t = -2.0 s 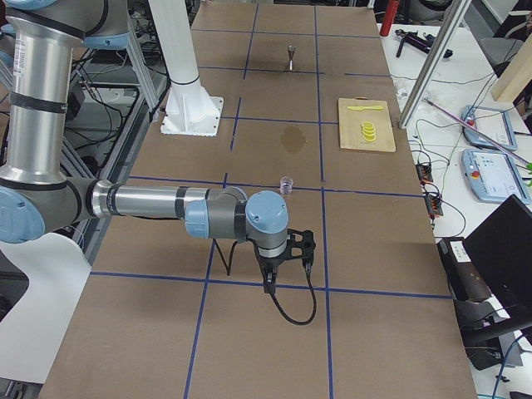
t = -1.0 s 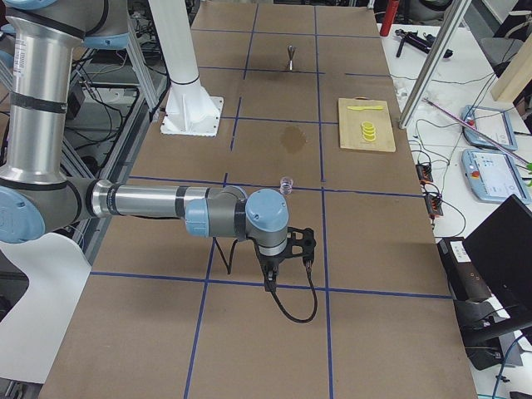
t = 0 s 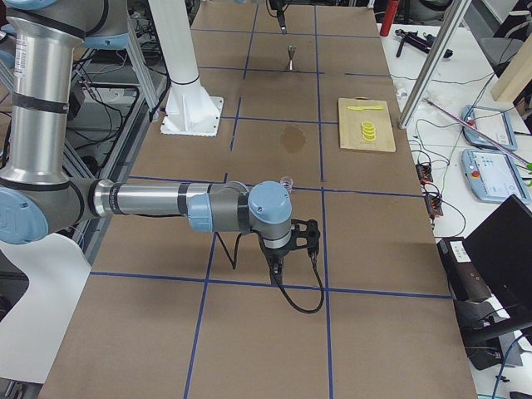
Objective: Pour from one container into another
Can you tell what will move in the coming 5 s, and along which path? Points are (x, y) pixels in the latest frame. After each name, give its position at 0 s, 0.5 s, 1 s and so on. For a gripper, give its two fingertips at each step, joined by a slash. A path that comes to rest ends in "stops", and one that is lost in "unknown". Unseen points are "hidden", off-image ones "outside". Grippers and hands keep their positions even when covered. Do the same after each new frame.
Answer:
robot's left gripper: (284, 30)/(284, 35) (278, 41)/(279, 48) (279, 45)/(281, 52) (282, 51)/(285, 58) (286, 55)/(288, 62) (291, 56)/(292, 64) stops
robot's right gripper: (279, 248)/(278, 278) (281, 237)/(278, 267) (285, 226)/(283, 256) (289, 204)/(288, 232) (287, 172)/(284, 196) (281, 161)/(278, 183) (278, 153)/(274, 175) (277, 150)/(273, 172) stops

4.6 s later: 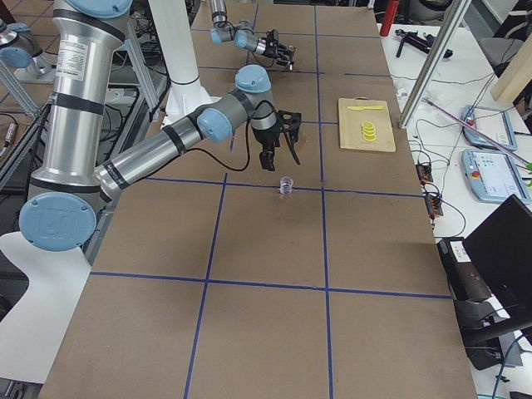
metal jigger: (291, 58) (291, 58) (291, 58) (293, 56) (297, 52) (301, 47) stops
robot's left gripper: (293, 57)/(293, 64) (294, 56)/(295, 63) (295, 57)/(295, 64) (296, 59)/(296, 62) (300, 53)/(300, 55) (305, 50)/(305, 52) (305, 49)/(305, 51) (307, 48)/(307, 50) (307, 51)/(306, 54) stops
robot's right gripper: (277, 148)/(272, 170) (277, 148)/(272, 170) (277, 148)/(272, 170) (277, 147)/(272, 169) (277, 146)/(273, 167) (275, 142)/(273, 162) (272, 142)/(271, 161) (269, 154)/(269, 172) (272, 170)/(271, 188) (275, 174)/(275, 191) (278, 171)/(278, 188)

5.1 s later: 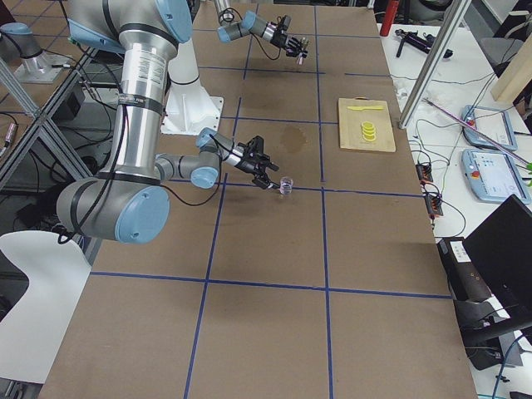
robot's right gripper: (278, 171)/(278, 187) (279, 175)/(279, 190) (280, 176)/(280, 192) (283, 175)/(284, 191) (287, 177)/(288, 193) (291, 177)/(291, 193) (291, 177)/(292, 192) (291, 177)/(291, 193) (291, 178)/(291, 193) (293, 180)/(293, 194) (296, 185)/(296, 193)

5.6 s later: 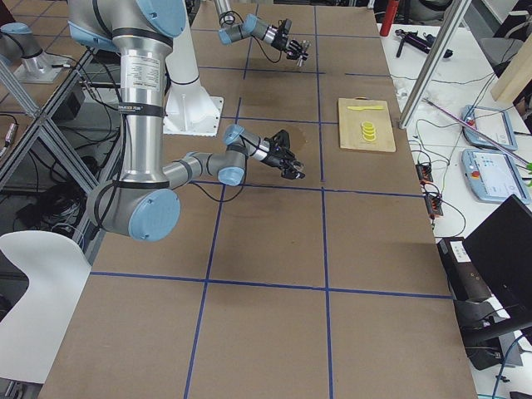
small clear glass cup: (297, 170) (297, 147) (297, 125) (298, 107) (299, 97) (299, 94) (300, 92) (300, 90) (299, 89) stops
metal jigger: (303, 53) (301, 66) (294, 78) (285, 87) (281, 95) (282, 101) stops
robot's left gripper: (307, 57)/(306, 60) (307, 70)/(306, 73) (298, 84)/(295, 86) (289, 92)/(286, 94) (287, 103)/(284, 105) (287, 107)/(285, 109) stops
robot's right gripper: (303, 166)/(304, 175) (303, 143)/(307, 149) (301, 119)/(307, 124) (301, 102)/(309, 106) (301, 95)/(309, 96) (301, 94)/(309, 94) (301, 92)/(310, 92) (302, 92)/(311, 89) (301, 91)/(309, 88) (298, 90)/(307, 86) (299, 90)/(306, 84)

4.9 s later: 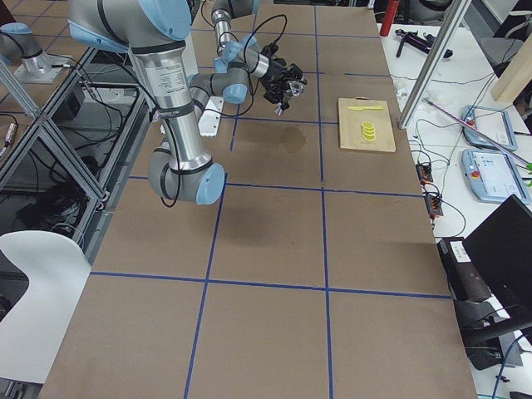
small clear glass cup: (295, 88) (296, 88) (296, 87) (297, 84) (298, 82) (298, 81) (299, 81) (300, 81) (301, 85) (303, 91) (305, 97)
metal jigger: (283, 102) (283, 103) (283, 103) (283, 103) (283, 103) (283, 103) (283, 103) (283, 102) (286, 98) (291, 93) (295, 87)
robot's left gripper: (288, 109)/(285, 110) (288, 109)/(285, 111) (288, 109)/(285, 111) (288, 110)/(285, 112) (288, 110)/(285, 112) (288, 111)/(285, 112) (288, 110)/(285, 112) (288, 110)/(285, 111) (289, 108)/(286, 110) (294, 103)/(291, 104) (300, 93)/(297, 95)
robot's right gripper: (298, 90)/(306, 84) (299, 91)/(307, 83) (299, 90)/(307, 82) (300, 87)/(307, 78) (301, 85)/(309, 77) (302, 85)/(309, 77) (302, 84)/(309, 76) (302, 82)/(310, 76) (308, 80)/(316, 76) (313, 79)/(320, 79) (313, 92)/(317, 97)

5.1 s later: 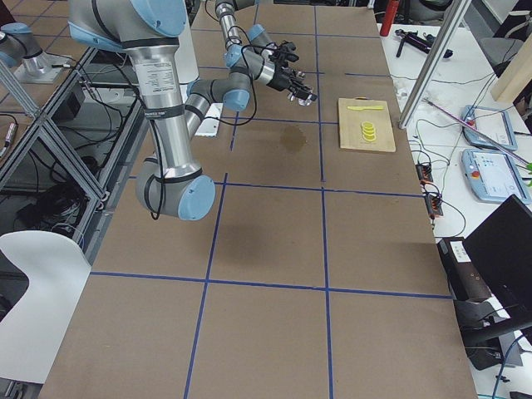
small clear glass cup: (305, 98) (302, 116) (300, 129) (299, 140) (297, 151) (295, 154) (293, 155) (291, 157) (290, 156) (289, 161) (288, 166)
metal jigger: (296, 86) (307, 73) (309, 63) (310, 54) (310, 45) (305, 48) (301, 53) (296, 57) stops
robot's left gripper: (301, 92)/(298, 94) (313, 79)/(311, 81) (317, 57)/(317, 59) (316, 44)/(316, 46) (314, 46)/(314, 47) (307, 51)/(307, 53) (302, 57)/(302, 59) (300, 58)/(300, 61) (299, 57)/(299, 63) (295, 51)/(296, 60) (290, 50)/(289, 58)
robot's right gripper: (312, 94)/(316, 99) (308, 115)/(308, 124) (307, 133)/(306, 142) (307, 143)/(305, 153) (306, 151)/(304, 162) (301, 155)/(300, 166) (300, 156)/(299, 166) (300, 157)/(299, 167) (299, 156)/(298, 166) (298, 159)/(297, 169) (297, 165)/(296, 174)

